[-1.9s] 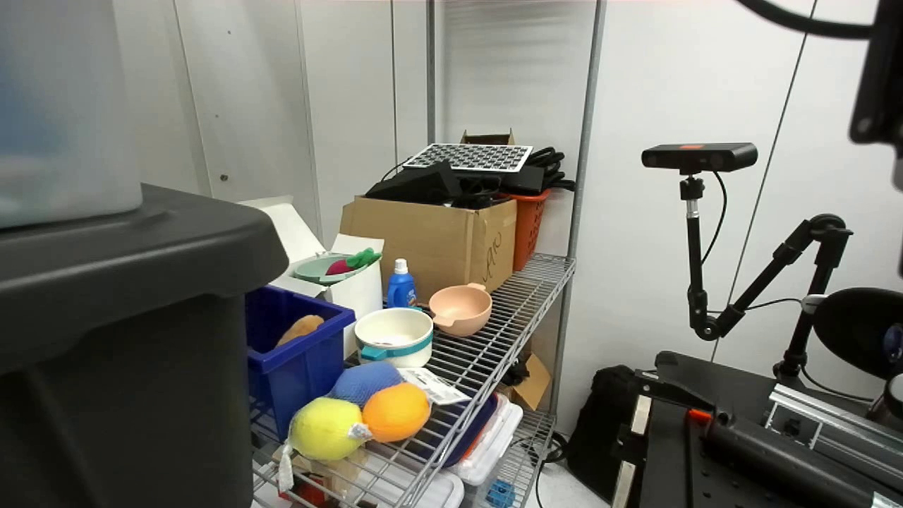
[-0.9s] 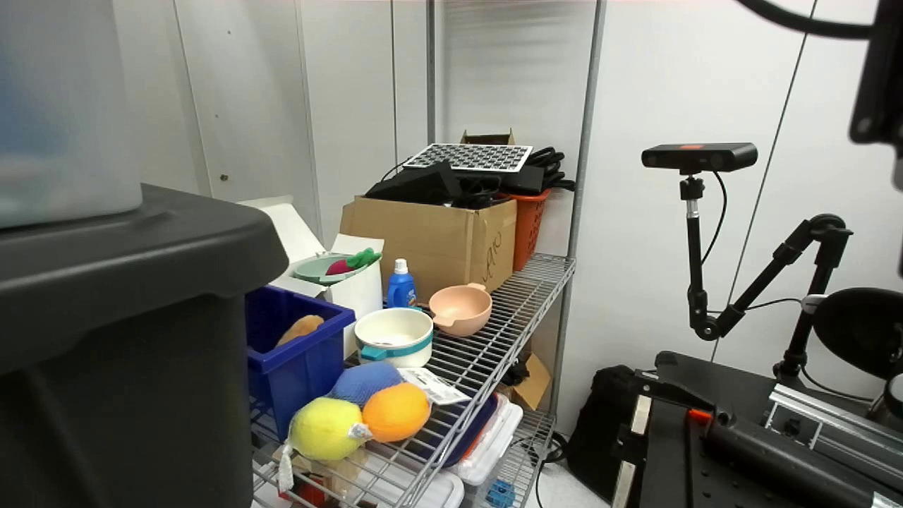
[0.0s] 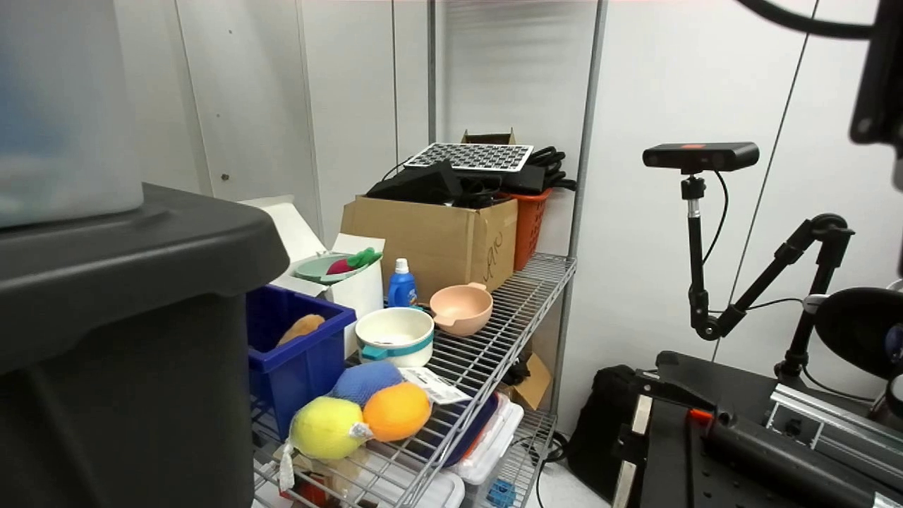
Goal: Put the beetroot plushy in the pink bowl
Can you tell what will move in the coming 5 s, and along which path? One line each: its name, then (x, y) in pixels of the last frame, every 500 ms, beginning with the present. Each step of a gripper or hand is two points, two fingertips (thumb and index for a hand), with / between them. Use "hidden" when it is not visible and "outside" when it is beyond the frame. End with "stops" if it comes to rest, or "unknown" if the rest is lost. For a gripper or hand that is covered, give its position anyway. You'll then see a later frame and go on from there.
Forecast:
beetroot plushy: (348, 264) (360, 255) (368, 248) stops
pink bowl: (460, 309) (471, 302) (478, 296) stops
white pot with teal handles: (394, 337) (404, 329) (412, 323) stops
white cardboard box: (327, 289) (338, 280) (346, 274) stops
green bowl: (330, 272) (341, 263) (348, 255) stops
human hand: outside outside outside outside outside (893, 270)/(879, 280) (871, 273)/(853, 281) (850, 276)/(827, 283) (829, 282)/(804, 289) (819, 287)/(794, 296) (817, 288)/(793, 295)
gripper: outside outside (861, 268)/outside (780, 213)/outside (759, 176)/(852, 161) (707, 81)/(758, 58) (662, 76)/(660, 77) (640, 113)/(610, 120) (584, 148)/(536, 157) (539, 201)/(491, 213) (504, 226)/(454, 234)

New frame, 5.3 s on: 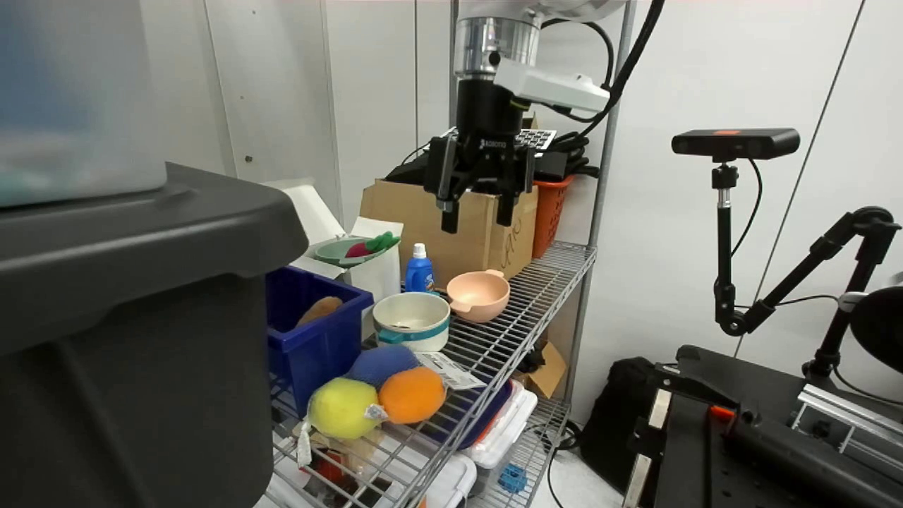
gripper: (502, 225)/(452, 233) (502, 225)/(452, 233) (499, 223)/(449, 231) (498, 223)/(448, 230) (492, 215)/(445, 221) (459, 235)/(414, 242) (433, 222)/(388, 227) (420, 225)/(374, 230) (411, 229)/(365, 234) (414, 238)/(370, 244) (401, 253)/(383, 257)

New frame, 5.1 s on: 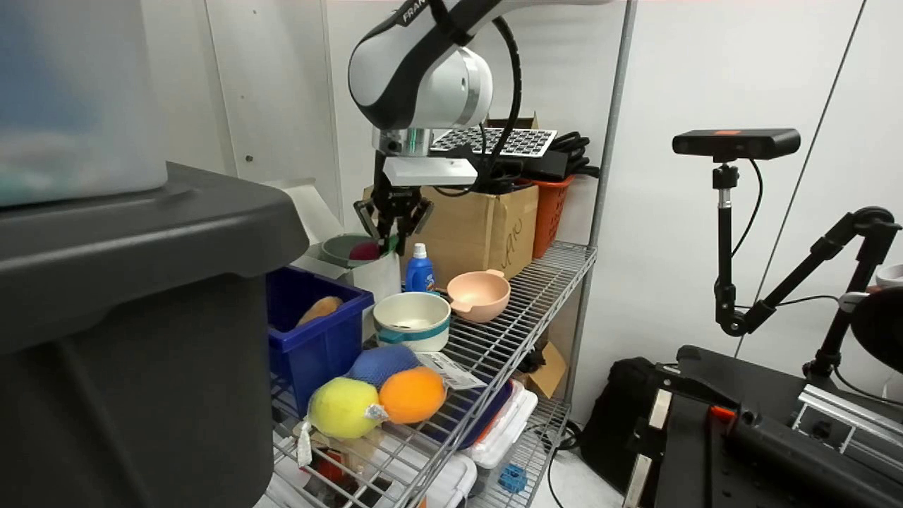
beetroot plushy: (372, 250) (372, 250) (371, 249) (371, 248) (372, 247) (377, 250) (378, 249) (380, 250) (381, 252) (381, 244) (379, 213)
pink bowl: (478, 296) (486, 299) (491, 301) stops
white pot with teal handles: (412, 323) (426, 321) (435, 319) (435, 319) (437, 319) (446, 322) stops
human hand: (892, 282)/(868, 289) (893, 280)/(870, 287) (895, 278)/(872, 286) (895, 280)/(874, 287) (897, 281)/(876, 288) (902, 279)/(886, 286) (902, 278)/(886, 285) (902, 274)/(888, 280) (902, 270)/(889, 276) (902, 268)/(890, 274) outside
gripper: (400, 253)/(385, 256) (396, 250)/(393, 250) (395, 247)/(392, 248) (393, 244)/(390, 244) (397, 247)/(394, 247) (402, 247)/(399, 248) (404, 247)/(398, 248) (416, 238)/(386, 244) (408, 240)/(394, 242) (400, 233)/(397, 233) (397, 193)/(394, 193)

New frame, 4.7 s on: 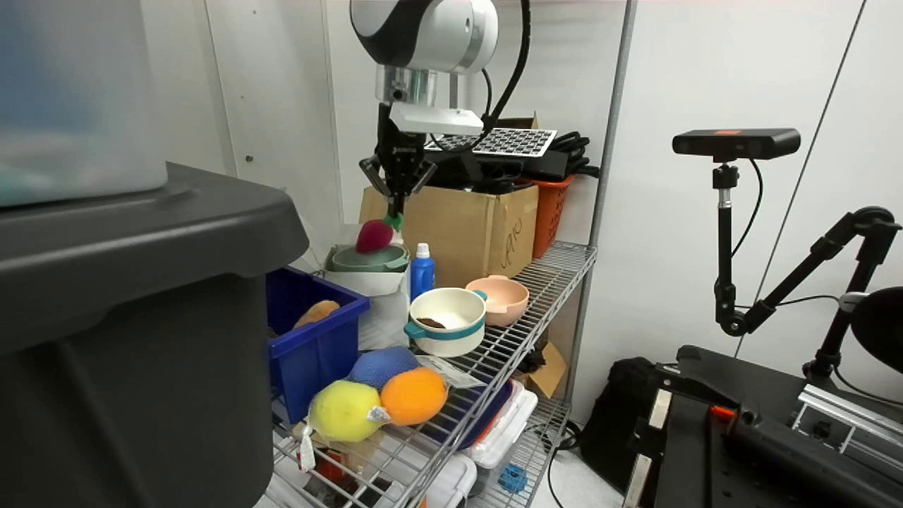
beetroot plushy: (378, 233) (382, 197) (415, 196) (460, 218) (490, 235) (505, 249) (514, 287) stops
gripper: (398, 216)/(395, 216) (400, 179)/(397, 179) (432, 177)/(429, 178) (480, 199)/(477, 200) (506, 214)/(504, 215) (518, 226)/(515, 228) (529, 220)/(506, 230) (537, 205)/(502, 218) (533, 193)/(497, 205) (512, 188)/(474, 200) (481, 180)/(438, 193)

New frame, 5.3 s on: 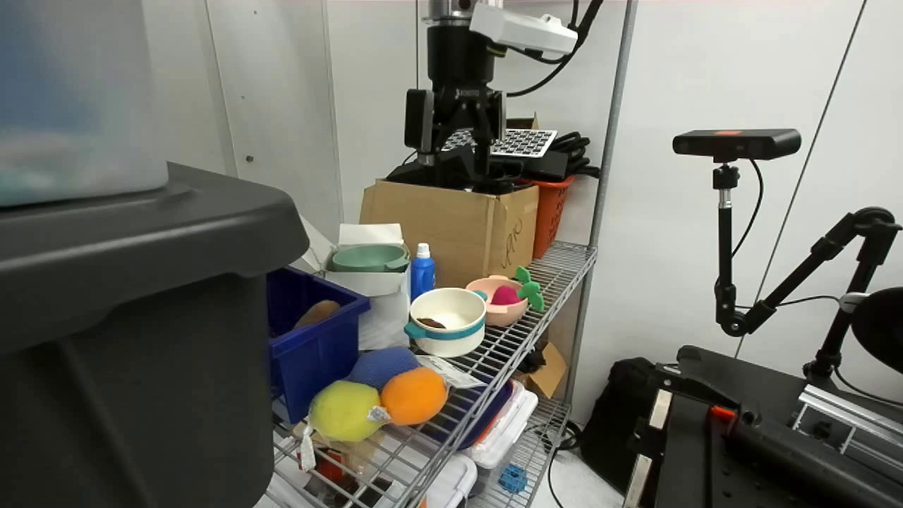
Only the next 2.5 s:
gripper: (479, 174)/(435, 186) (510, 160)/(470, 171) (561, 166)/(534, 178) (596, 188)/(583, 208) (599, 194)/(586, 215) (599, 194)/(586, 215)

